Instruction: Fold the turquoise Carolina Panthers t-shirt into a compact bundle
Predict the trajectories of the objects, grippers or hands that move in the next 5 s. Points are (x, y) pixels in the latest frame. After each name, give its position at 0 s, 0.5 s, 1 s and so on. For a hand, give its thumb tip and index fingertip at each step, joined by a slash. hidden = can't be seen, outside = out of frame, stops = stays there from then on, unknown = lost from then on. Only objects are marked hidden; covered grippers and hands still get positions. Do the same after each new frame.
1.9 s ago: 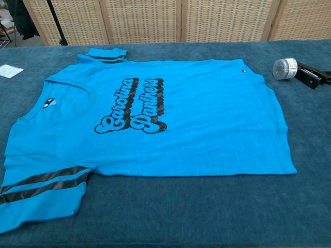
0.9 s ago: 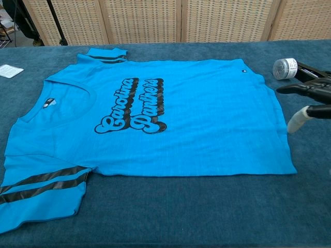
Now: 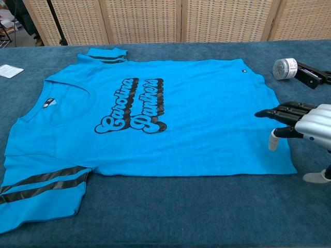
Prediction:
left robot hand: outside outside outside outside outside outside outside outside outside (0, 199)/(5, 170) (0, 201)/(11, 173)
right robot hand: (304, 178)/(273, 149) (294, 180)/(265, 152) (289, 178)/(262, 149) (283, 169)/(260, 145) (279, 158)/(264, 146) (282, 159)/(281, 154) (285, 164)/(284, 159) (287, 162)/(287, 156) (288, 161)/(287, 156) stops

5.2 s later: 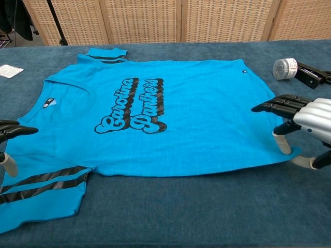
turquoise Carolina Panthers t-shirt: (147, 127) (147, 127) (147, 127) (147, 127) (147, 127) (147, 127) (147, 127) (148, 129) (150, 140) (154, 159) (156, 169)
left robot hand: (0, 203)/(14, 175) (0, 202)/(21, 175) (0, 201)/(25, 178) (0, 199)/(26, 180) (3, 190)/(28, 178) (9, 184)/(26, 178) (12, 184)/(18, 180) (7, 188)/(10, 184) (0, 209)/(0, 206) (0, 241)/(0, 240) (0, 247)/(0, 247)
right robot hand: (289, 159)/(288, 153) (290, 158)/(289, 152) (290, 158)/(289, 152) (290, 158)/(289, 152) (290, 158)/(289, 152) (290, 157)/(289, 151) (289, 157)/(288, 151) (290, 166)/(290, 160) (304, 189)/(304, 183) (326, 227)/(326, 220) (330, 243)/(330, 238)

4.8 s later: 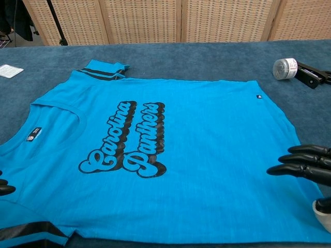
turquoise Carolina Panthers t-shirt: (156, 167) (157, 173) (157, 177) (157, 180) (158, 182) (158, 182) (158, 176) (153, 157) (149, 136) (147, 124) (146, 121)
left robot hand: (0, 247)/(0, 247) (0, 247)/(0, 247) (0, 247)/(0, 247) outside outside outside outside outside (12, 86)/(14, 80) (43, 63)/(49, 57) (54, 60)/(59, 54)
right robot hand: (330, 240)/(330, 233) (330, 247)/(330, 246) (330, 247)/(330, 247) (330, 247)/(330, 247) (330, 247)/(330, 247) (330, 247)/(330, 247) (330, 204)/(330, 198) (314, 150)/(311, 143) (275, 96)/(273, 90) (256, 74)/(256, 68) (250, 73)/(251, 67)

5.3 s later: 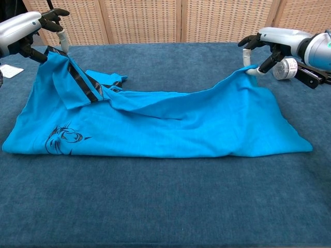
left robot hand: (60, 58)/(66, 52) (63, 57)/(68, 51) (61, 54)/(65, 49) (59, 58)/(63, 52) (65, 66)/(71, 48) (66, 69)/(71, 39) (62, 61)/(62, 23) (58, 51)/(53, 7) (62, 68)/(63, 32) (70, 96)/(79, 75) (70, 102)/(78, 86)
right robot hand: (247, 72)/(247, 66) (262, 80)/(248, 40) (327, 67)/(310, 9) outside outside outside outside outside outside outside outside

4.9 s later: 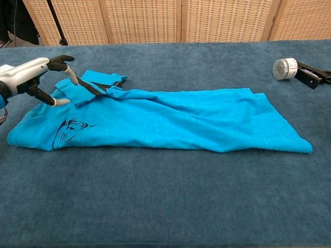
left robot hand: (69, 101)/(77, 85) (75, 106)/(81, 90) (77, 105)/(83, 92) (79, 103)/(84, 95) (80, 101)/(83, 96) (82, 94)/(85, 91) (86, 75)/(90, 72) (94, 65)/(98, 62) (101, 63)/(113, 47) (97, 62)/(118, 21) (79, 53)/(93, 5)

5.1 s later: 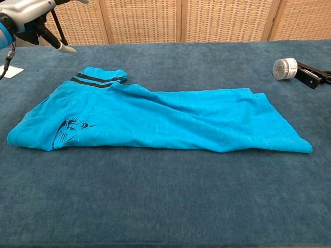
left robot hand: (76, 52)/(87, 2) (37, 51)/(44, 0) outside outside outside outside outside outside outside outside outside
right robot hand: outside (329, 97)/(318, 37) (315, 130)/(274, 74) (285, 150)/(244, 106) (286, 152)/(248, 118) (291, 154)/(254, 121) (280, 154)/(246, 122) (277, 144)/(252, 122) (271, 130)/(260, 128) (273, 129)/(266, 126) (275, 127)/(269, 123)

